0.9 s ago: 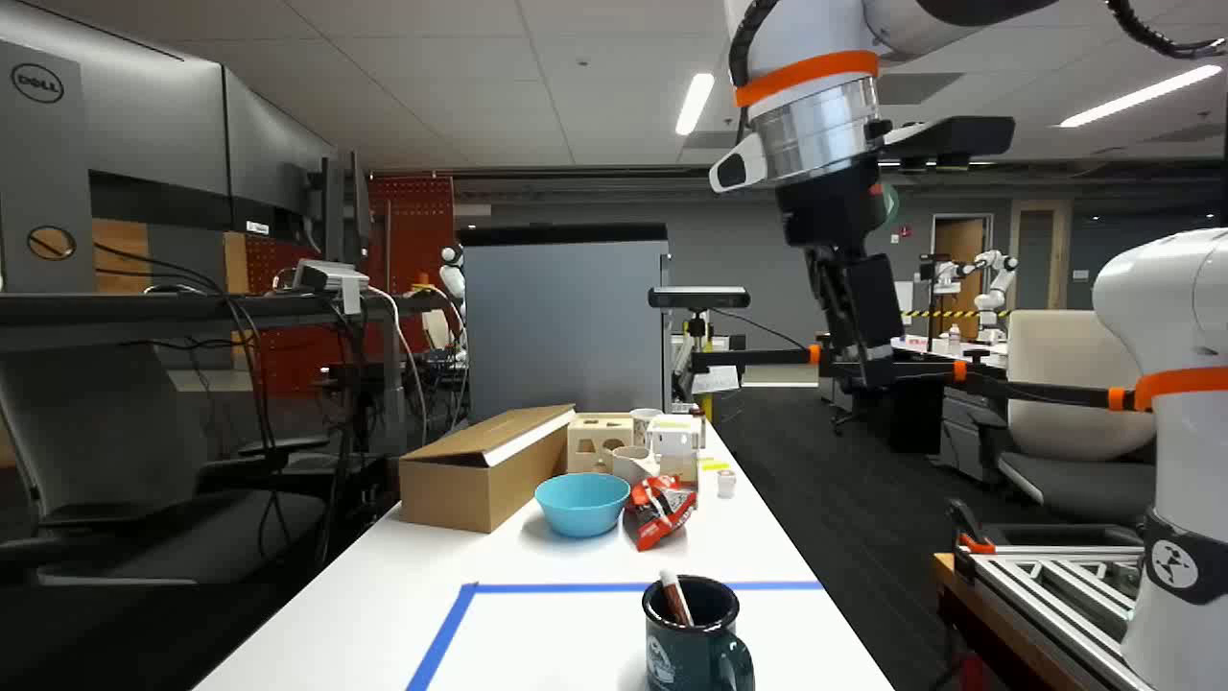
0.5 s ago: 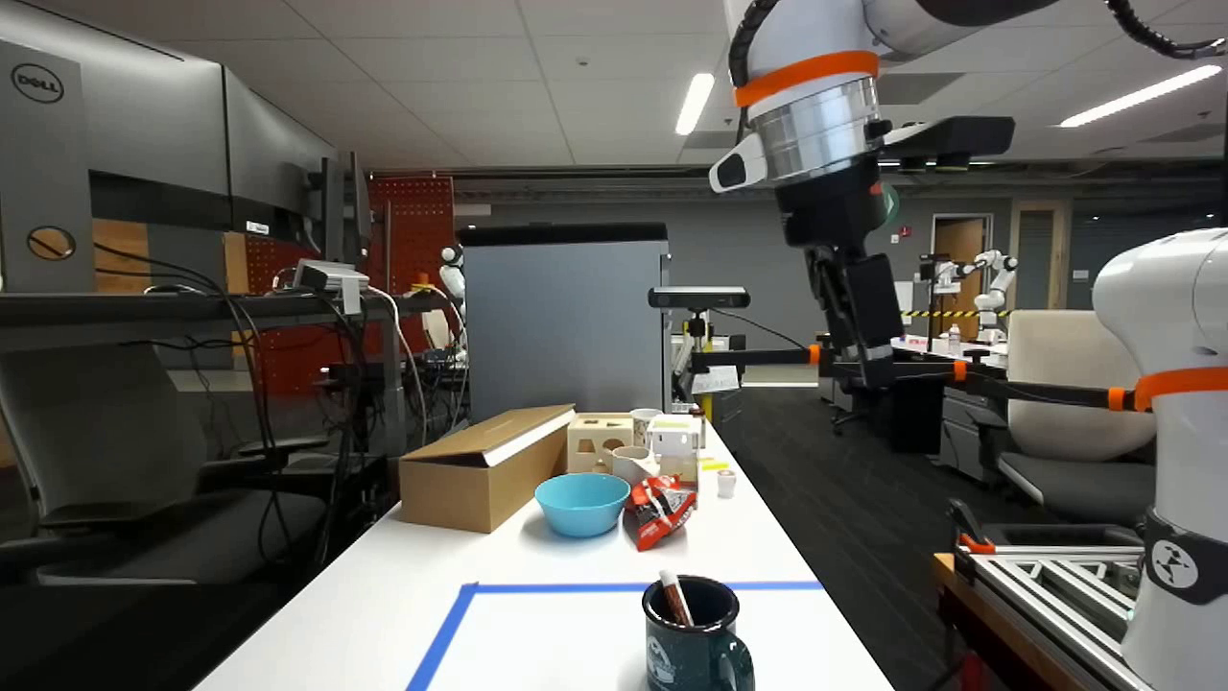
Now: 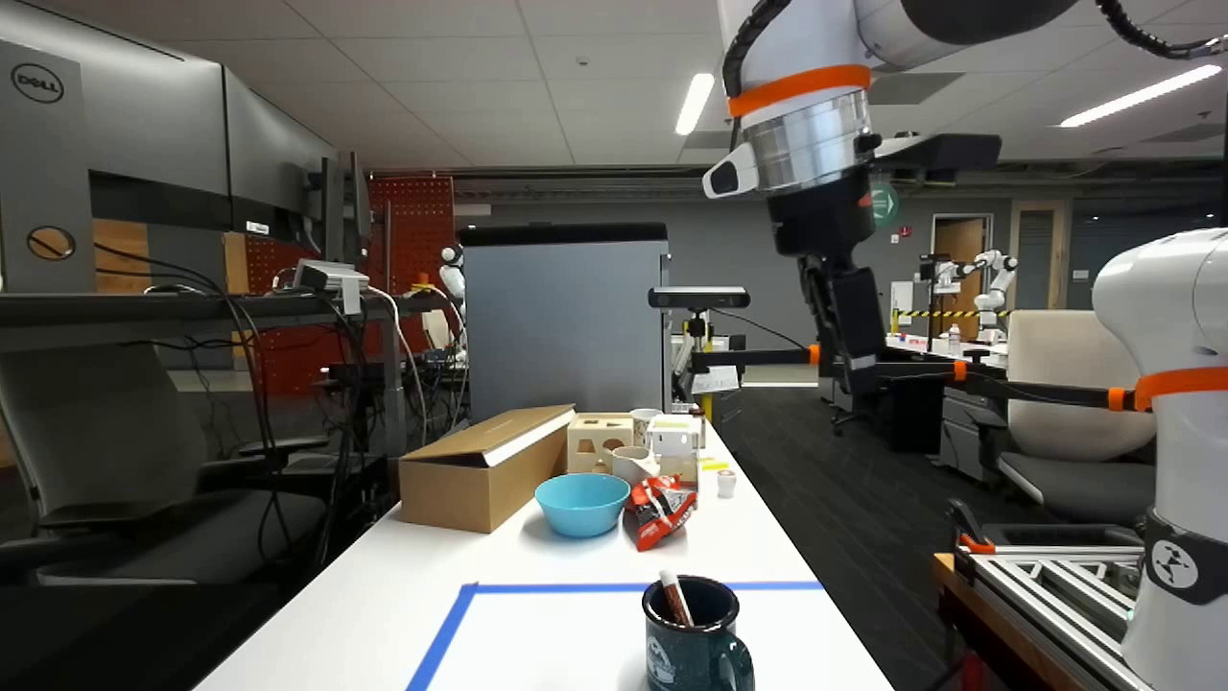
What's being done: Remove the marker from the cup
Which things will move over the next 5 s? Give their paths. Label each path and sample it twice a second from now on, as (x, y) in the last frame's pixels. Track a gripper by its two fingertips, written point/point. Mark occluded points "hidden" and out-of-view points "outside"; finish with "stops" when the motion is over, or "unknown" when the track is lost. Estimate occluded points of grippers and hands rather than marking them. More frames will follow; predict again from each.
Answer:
gripper: (831, 351)/(860, 391) (728, 421)/(709, 470) (728, 461)/(703, 512) (703, 469)/(672, 517) (690, 497)/(649, 542) (698, 523)/(653, 568) (684, 554)/(653, 584) (684, 571)/(657, 598) (690, 587)/(664, 615) (681, 595)/(665, 615) (669, 598)/(659, 610)

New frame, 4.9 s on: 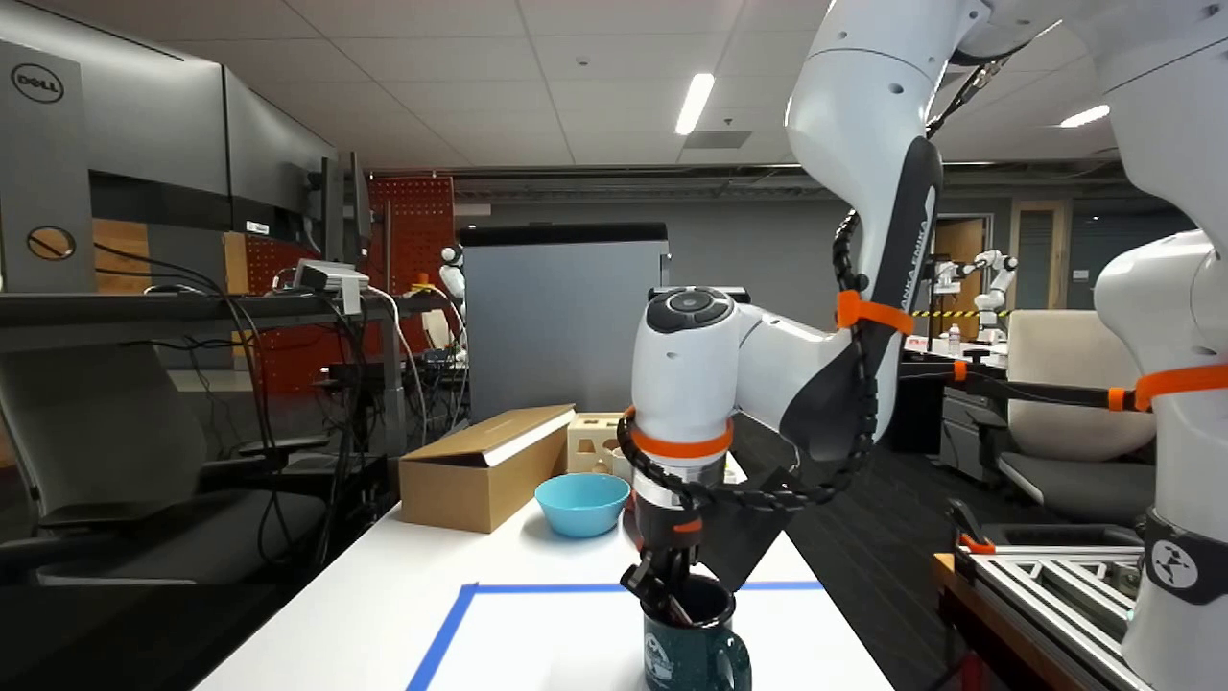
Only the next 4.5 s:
orange and white marker: (685, 620) (685, 574) (662, 568) hidden hidden hidden hidden hidden hidden hidden
gripper: (670, 601)/(660, 613) (668, 541)/(658, 553) (633, 530)/(624, 546) (604, 648)/(597, 670) outside (543, 661)/outside (602, 511)/(571, 595) (646, 406)/(630, 450) (655, 406)/(643, 442) (655, 406)/(643, 443)

